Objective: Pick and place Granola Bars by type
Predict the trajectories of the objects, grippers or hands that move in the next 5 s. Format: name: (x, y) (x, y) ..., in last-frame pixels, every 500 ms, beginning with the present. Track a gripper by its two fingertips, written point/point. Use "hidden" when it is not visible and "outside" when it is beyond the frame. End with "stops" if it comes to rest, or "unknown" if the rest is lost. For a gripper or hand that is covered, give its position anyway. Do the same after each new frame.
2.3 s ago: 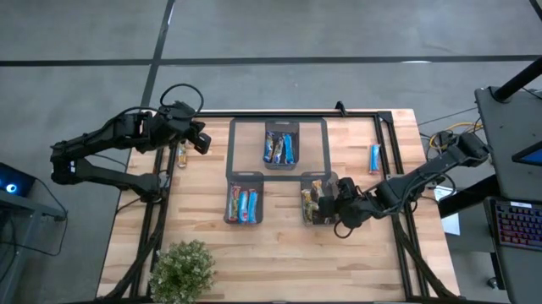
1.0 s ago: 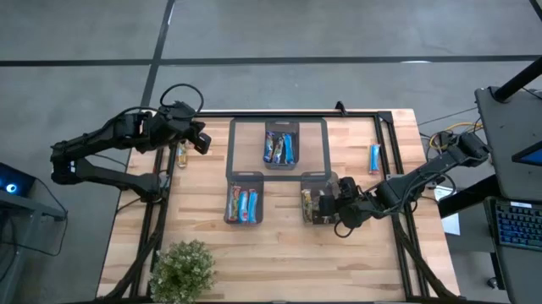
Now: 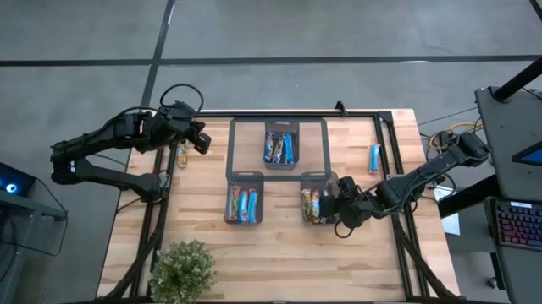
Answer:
robot's left gripper: (204, 124)/(204, 124) (204, 124)/(204, 124) (205, 124)/(205, 124) (208, 120)/(214, 125) (204, 111)/(213, 117) (197, 101)/(207, 106) (189, 100)/(200, 103) (192, 102)/(202, 104) (188, 109)/(198, 111) (184, 126)/(195, 126) (187, 138)/(198, 138)
robot's right gripper: (319, 203)/(322, 203) (321, 203)/(321, 203) (324, 191)/(324, 191) (327, 187)/(327, 187) (327, 187)/(327, 187) (331, 179)/(331, 179) stops

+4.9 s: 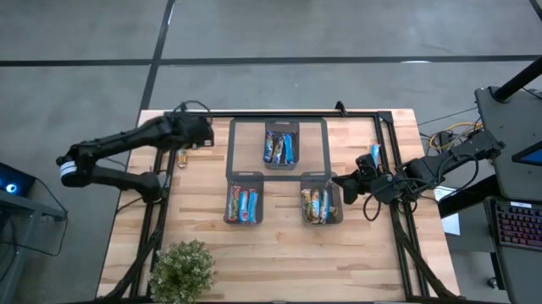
robot's right gripper: (333, 179)/(333, 179) (336, 174)/(336, 174) (356, 151)/(356, 151) (372, 142)/(372, 142) (389, 136)/(389, 136) (394, 133)/(394, 133) (395, 131)/(395, 131) (395, 130)/(395, 130) (396, 128)/(396, 128) stops

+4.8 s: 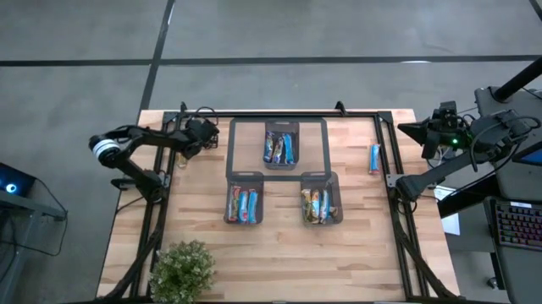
multicolored granola bar: hidden hidden hidden hidden hidden hidden hidden (219, 123) (229, 130) (236, 141) (238, 159)
robot's left gripper: (191, 137)/(200, 137) (193, 138)/(199, 138) (194, 139)/(197, 139) (194, 138)/(196, 138) (193, 138)/(195, 138) (197, 133)/(199, 133) (207, 133)/(209, 133) (220, 133)/(222, 133) (228, 134)/(230, 136) (230, 153)/(231, 154) (232, 169)/(233, 171)
robot's right gripper: (396, 127)/(396, 127) (396, 126)/(396, 126) (396, 126)/(396, 126) (396, 126)/(396, 126) (396, 126)/(396, 126) (397, 125)/(397, 125) (397, 124)/(397, 124) (397, 124)/(397, 124) (391, 131)/(391, 131) (383, 138)/(383, 138) (381, 139)/(381, 139)

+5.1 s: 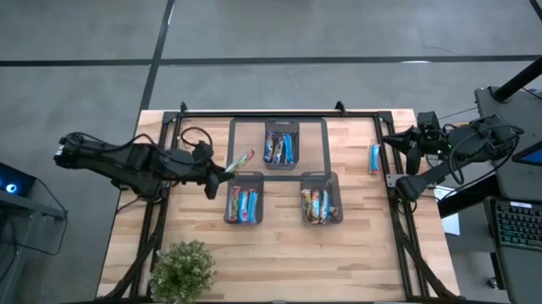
multicolored granola bar: (239, 162) (242, 180) (242, 186) (241, 190) (241, 195) (241, 197) (241, 199) stops
robot's left gripper: (233, 173)/(234, 175) (238, 192)/(240, 194) (241, 194)/(243, 195) (239, 195)/(241, 196) (241, 201)/(243, 202) (241, 203)/(243, 203) (238, 207)/(244, 208) (235, 212)/(243, 214) (236, 198)/(244, 200) (229, 167)/(237, 170) (228, 156)/(229, 156)
robot's right gripper: (381, 139)/(381, 139) (378, 146)/(378, 146) (365, 156)/(365, 156) (359, 160)/(359, 160) stops

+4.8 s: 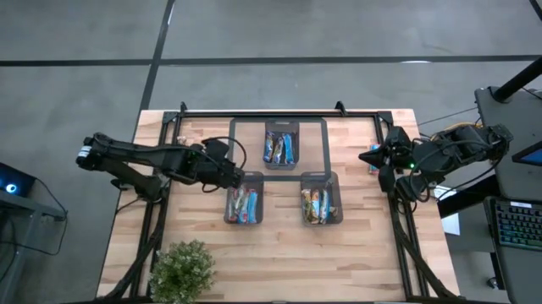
robot's left gripper: (228, 160)/(234, 163) (222, 149)/(223, 149) (213, 143)/(213, 143) (210, 136)/(210, 136) (216, 143)/(216, 143) (217, 148)/(217, 148) (218, 149)/(218, 149) (218, 149)/(218, 149) (218, 149)/(218, 149) (223, 152)/(223, 152) (226, 153)/(226, 153)
robot's right gripper: (359, 157)/(359, 157) (362, 150)/(362, 150) (367, 131)/(367, 131) (361, 128)/(361, 128) (359, 129)/(359, 129) (350, 130)/(350, 129) (358, 115)/(358, 115) (371, 104)/(371, 104) (377, 105)/(377, 105) (378, 125)/(378, 125) (385, 147)/(385, 147)

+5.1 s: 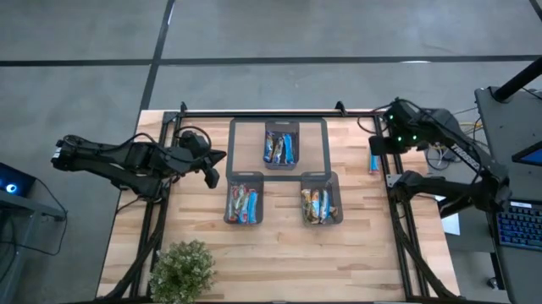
robot's right gripper: (384, 151)/(384, 151) (374, 157)/(374, 157) (377, 162)/(377, 162) (371, 163)/(378, 164) (370, 163)/(380, 164) (367, 164)/(377, 164) (367, 163)/(377, 163) (366, 164)/(376, 164) stops

